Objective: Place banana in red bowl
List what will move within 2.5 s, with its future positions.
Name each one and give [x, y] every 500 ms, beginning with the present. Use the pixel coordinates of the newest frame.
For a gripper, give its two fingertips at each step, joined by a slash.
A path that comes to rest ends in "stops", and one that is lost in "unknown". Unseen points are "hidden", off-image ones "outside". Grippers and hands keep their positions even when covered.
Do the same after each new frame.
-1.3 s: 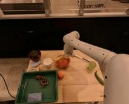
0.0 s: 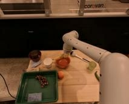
yellow banana: [60, 57] [59, 57] [59, 57] [60, 57] [60, 58] [61, 61]
robot's right gripper: [65, 55]/[65, 54] [64, 55]/[64, 54] [64, 54]/[64, 54] [65, 56]/[64, 52] [66, 59]/[65, 49] [66, 60]/[66, 50]

